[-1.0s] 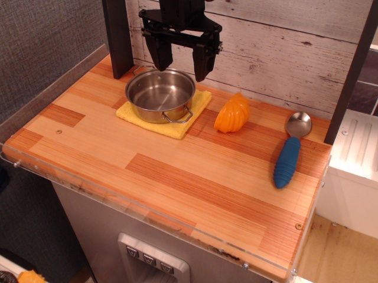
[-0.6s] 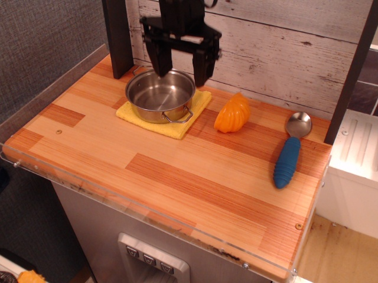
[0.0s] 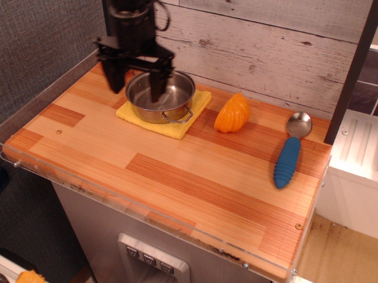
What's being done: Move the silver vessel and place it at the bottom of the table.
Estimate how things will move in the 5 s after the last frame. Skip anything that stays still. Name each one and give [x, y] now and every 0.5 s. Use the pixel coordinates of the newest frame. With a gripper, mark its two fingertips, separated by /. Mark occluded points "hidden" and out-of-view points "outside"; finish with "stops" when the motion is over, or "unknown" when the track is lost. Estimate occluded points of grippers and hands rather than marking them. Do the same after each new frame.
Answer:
silver pot: [161, 96] [161, 96] [161, 96] [161, 96] [161, 97] [166, 99] [161, 73] [180, 80] [201, 120] [206, 143] [211, 167]
black robot gripper: [116, 92]/[155, 101] [100, 101]/[140, 108] [101, 94]/[141, 97] [107, 101]/[139, 104] [122, 101]/[131, 103] [127, 99]/[135, 100] [128, 67]/[135, 66] [143, 73]/[150, 72] [161, 109]/[169, 108] [166, 137]/[175, 136] [171, 166]/[180, 165]

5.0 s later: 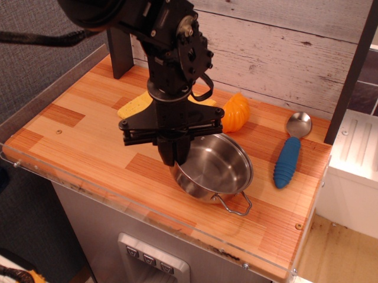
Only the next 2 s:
silver pot: [211, 167] [204, 170] [196, 174] stops
black robot gripper: [171, 166]/[180, 165] [153, 133]/[184, 130] [136, 100]/[187, 96] [128, 88]/[172, 88] [138, 85]/[183, 94]

